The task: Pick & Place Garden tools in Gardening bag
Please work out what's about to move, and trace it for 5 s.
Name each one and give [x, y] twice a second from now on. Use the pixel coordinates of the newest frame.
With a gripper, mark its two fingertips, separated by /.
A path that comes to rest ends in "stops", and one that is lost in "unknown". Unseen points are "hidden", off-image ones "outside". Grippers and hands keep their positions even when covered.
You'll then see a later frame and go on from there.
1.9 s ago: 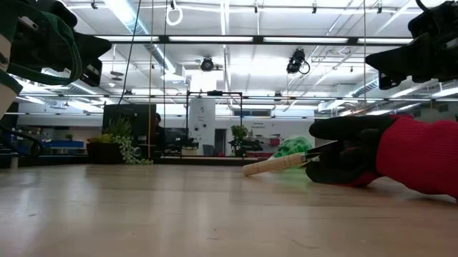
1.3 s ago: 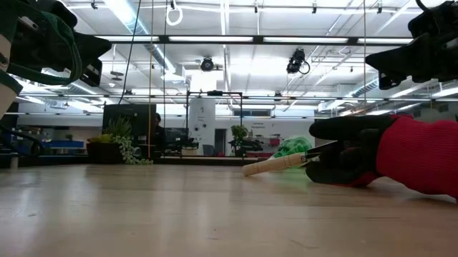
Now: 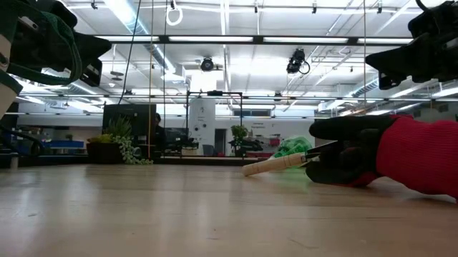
robot's right gripper: [366, 61]/[365, 62] [366, 53]/[365, 54] [367, 28]/[366, 30] [363, 4]/[361, 6] outside outside outside outside outside outside [278, 6]/[278, 7]

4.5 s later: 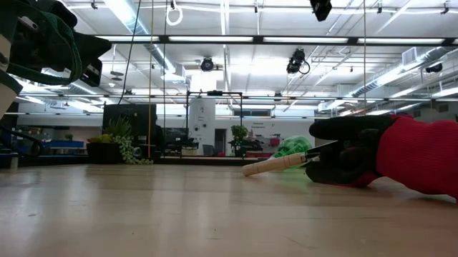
robot's right gripper: outside [278, 6]/[278, 7] [269, 28]/[269, 29] [275, 73]/[275, 74] [277, 81]/[277, 83] [274, 76]/[272, 77] [276, 92]/[269, 89] [282, 97]/[274, 93] [283, 91]/[275, 88] [279, 92]/[270, 88] [281, 112]/[269, 108]

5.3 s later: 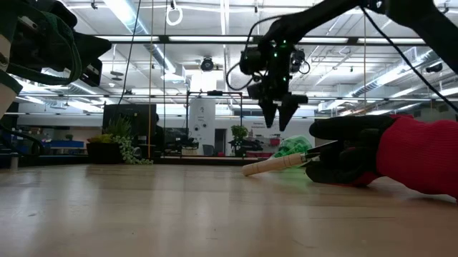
green spray bottle: [292, 152] [292, 152] [292, 152] [293, 152] [295, 153] [296, 153] [295, 149] [294, 143] [290, 131] [277, 96] [268, 75]
robot's right gripper: [282, 129]/[270, 125] [282, 142]/[270, 139] [284, 152]/[272, 150] [286, 157]/[275, 154] [289, 161]/[279, 159] [286, 161]/[278, 159] [286, 161]/[278, 159] [287, 158]/[280, 156] [278, 137]/[271, 134] [261, 96]/[256, 92] [254, 69]/[251, 66]

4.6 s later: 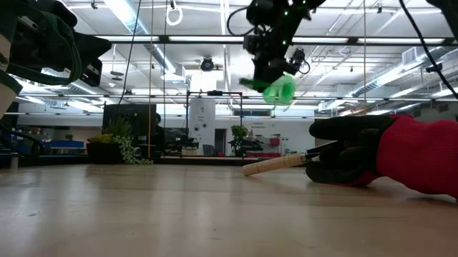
green spray bottle: [274, 89] [266, 71] [268, 57] [275, 46] [288, 41] [291, 36] stops
robot's left gripper: [106, 44]/[104, 43] [106, 44]/[104, 43] [106, 44]/[104, 43] [106, 44]/[104, 43] [106, 44]/[104, 43] [106, 44]/[104, 43] [106, 44]/[104, 43] [107, 41]/[106, 40] [109, 24]/[108, 23] outside outside
robot's right gripper: [259, 90]/[255, 85] [253, 67]/[250, 64] [242, 51]/[240, 54] [242, 27]/[239, 33] [269, 24]/[265, 32] [271, 13]/[265, 23] stops

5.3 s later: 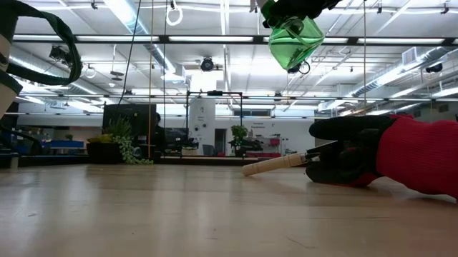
green spray bottle: [292, 35] [292, 35] [294, 33] [303, 23] [313, 11] [319, 6] [323, 4] stops
robot's right gripper: [270, 13]/[266, 24] [270, 13]/[266, 24] [270, 13]/[266, 24] outside/[270, 13] outside/[276, 2] outside outside stops

